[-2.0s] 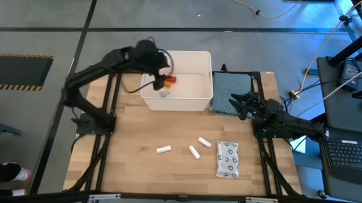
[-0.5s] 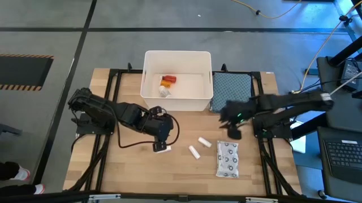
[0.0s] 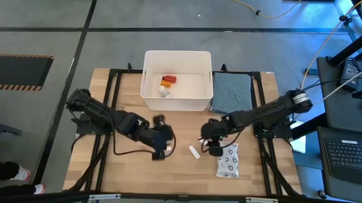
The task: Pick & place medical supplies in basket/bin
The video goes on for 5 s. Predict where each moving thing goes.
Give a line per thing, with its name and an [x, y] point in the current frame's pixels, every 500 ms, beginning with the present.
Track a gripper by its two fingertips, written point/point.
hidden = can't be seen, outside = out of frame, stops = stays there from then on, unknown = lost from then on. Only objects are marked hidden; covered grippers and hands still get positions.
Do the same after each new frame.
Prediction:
white gauze roll: [205, 142] [205, 142] hidden hidden hidden hidden [173, 123] [182, 56] [169, 81] [167, 89] [166, 94]
robot's left gripper: [171, 135]/[171, 143] [175, 140]/[174, 148] [171, 134]/[170, 141] [171, 131]/[171, 138] [171, 131]/[170, 139] [170, 133]/[169, 140] [158, 126]/[155, 134] [157, 114]/[156, 122] [155, 101]/[157, 108] [153, 96]/[155, 103] [152, 95]/[154, 102]
robot's right gripper: [206, 147]/[206, 141] [203, 144]/[204, 139] [202, 145]/[203, 139] [199, 149]/[202, 140] [200, 148]/[204, 140] [200, 146]/[201, 143] [171, 127]/[171, 124] [178, 60]/[179, 58] [170, 84]/[170, 83] [166, 98]/[165, 97] [165, 104]/[165, 103]

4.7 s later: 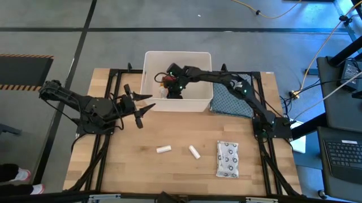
white gauze roll: [194, 152] [194, 152] [194, 152] [194, 152] [194, 152] [194, 152] [194, 152] hidden hidden [166, 102] [167, 73]
robot's left gripper: [153, 96]/[155, 103] [151, 95]/[154, 102] [151, 95]/[154, 102] [151, 95]/[154, 102] [149, 95]/[151, 102] [149, 100]/[150, 107] [150, 104]/[151, 111] [149, 105]/[150, 112] [149, 105]/[150, 112] [147, 103]/[148, 111] [140, 96]/[141, 104]
robot's right gripper: [165, 103]/[165, 102] [166, 101]/[166, 100] [166, 103]/[166, 99] [160, 95]/[160, 89] [167, 90]/[167, 83] [187, 125]/[191, 117] [189, 151]/[193, 144] [190, 157]/[194, 152] [193, 154]/[195, 151] [168, 121]/[168, 119] [168, 69]/[169, 67]

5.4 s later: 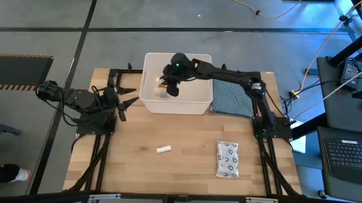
white gauze roll: [162, 81] [162, 95] [162, 98] hidden hidden hidden hidden hidden hidden hidden hidden
white gauze roll: [163, 149] [163, 149] [163, 149] [163, 149] [163, 149] [163, 149] [163, 149] hidden hidden hidden [156, 118]
robot's right gripper: [161, 84]/[162, 82] [161, 99]/[161, 97] [162, 99]/[162, 97] [163, 104]/[163, 99] [157, 94]/[157, 87] [157, 95]/[156, 86] [161, 138]/[159, 128] [167, 153]/[165, 144] [168, 153]/[166, 146] [168, 150]/[167, 148] [154, 125]/[154, 122]

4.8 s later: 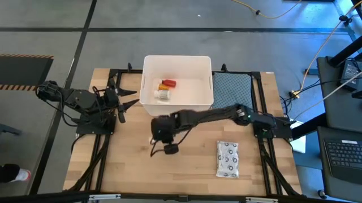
white gauze roll: [156, 140] [155, 86] [158, 93] [160, 99] stops
robot's left gripper: [138, 92]/[140, 99] [138, 92]/[140, 99] [137, 91]/[140, 98] [135, 87]/[138, 94] [135, 87]/[138, 93] [135, 86]/[138, 93] [135, 86]/[138, 93] [135, 87]/[138, 94] [146, 104]/[147, 111] [164, 126]/[164, 133] [178, 140]/[177, 146]
robot's right gripper: [161, 142]/[161, 139] [157, 87]/[158, 85] [162, 92]/[162, 90] [163, 103]/[163, 101] [164, 104]/[163, 103] [163, 106]/[163, 101] [161, 101]/[162, 94] [164, 93]/[166, 85] [186, 129]/[190, 120] [190, 147]/[196, 139] [204, 170]/[208, 162]

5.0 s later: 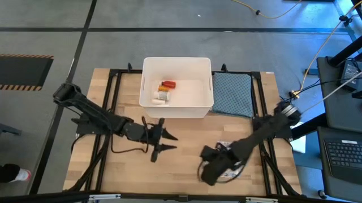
white patterned packet: [227, 160] [227, 160] [227, 160] [226, 160] [223, 161] [215, 165] [205, 171] [203, 172] stops
robot's left gripper: [178, 140]/[177, 146] [186, 150]/[186, 155] [200, 159]/[200, 164] [203, 159]/[203, 163] [200, 155]/[200, 159] [201, 156]/[201, 160] [196, 161]/[196, 164] [193, 163]/[192, 167] [193, 172]/[192, 174] [193, 171]/[193, 172] [190, 173]/[190, 173]
robot's right gripper: [204, 170]/[208, 162] [226, 161]/[231, 157] [240, 158]/[246, 156] [239, 160]/[245, 159] [233, 157]/[238, 155] [225, 158]/[230, 156] [219, 163]/[224, 161] [214, 164]/[219, 162] [214, 164]/[219, 162] [214, 164]/[218, 162] [212, 166]/[216, 164]

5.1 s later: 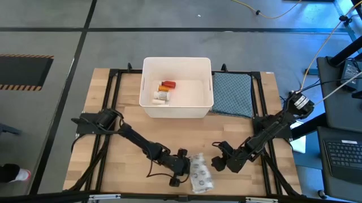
white patterned packet: [200, 173] [198, 176] [196, 179] [198, 178] [201, 178] [201, 178] [201, 178] [200, 176] [199, 175] [199, 168] [199, 166]
robot's left gripper: [190, 173]/[190, 173] [190, 171]/[190, 171] [191, 170]/[191, 170] [192, 169]/[192, 169] [192, 169]/[192, 169] [192, 169]/[192, 169] stops
robot's right gripper: [211, 166]/[215, 164] [204, 165]/[208, 163] [205, 170]/[209, 169] [203, 164]/[206, 162] [204, 161]/[207, 160] [214, 173]/[218, 172] [215, 179]/[219, 179] [210, 178]/[216, 178] [207, 174]/[214, 174] [200, 167]/[205, 167] [197, 162]/[201, 162]

